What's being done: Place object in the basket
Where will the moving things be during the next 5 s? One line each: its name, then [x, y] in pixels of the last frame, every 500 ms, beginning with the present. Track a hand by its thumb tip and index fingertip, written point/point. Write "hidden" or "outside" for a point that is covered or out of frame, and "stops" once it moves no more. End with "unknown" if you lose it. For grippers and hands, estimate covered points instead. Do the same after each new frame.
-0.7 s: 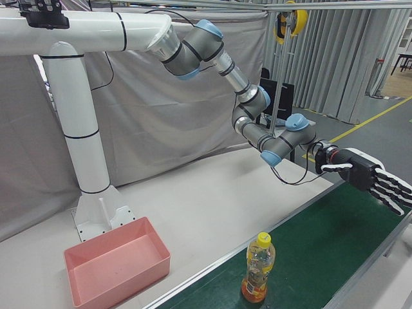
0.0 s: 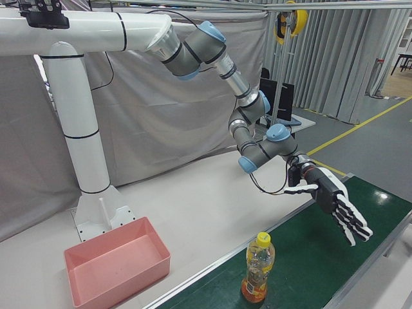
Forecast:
drink bottle with yellow cap: [258, 268] [258, 268] [258, 268] [258, 268] [258, 269] [258, 269] [250, 263] [240, 254] [220, 246] [183, 241] [145, 235]
five-fingered robot hand: [285, 191]/[371, 234] [264, 210]/[347, 252] [248, 223]/[328, 269] [236, 227]/[319, 285] [227, 232]/[312, 298] [224, 238]/[309, 307] [220, 241]/[283, 292] [217, 243]/[250, 269] [203, 241]/[213, 252] [166, 232]/[171, 247] [130, 222]/[128, 243]

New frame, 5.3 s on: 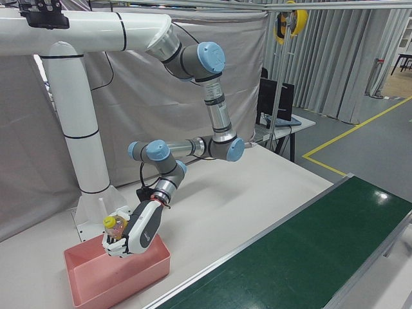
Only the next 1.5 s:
drink bottle with yellow cap: [124, 232] [131, 231] [139, 230] [144, 230]
five-fingered robot hand: [109, 217]/[104, 241] [112, 209]/[108, 246] [114, 200]/[112, 251] [115, 195]/[115, 255]

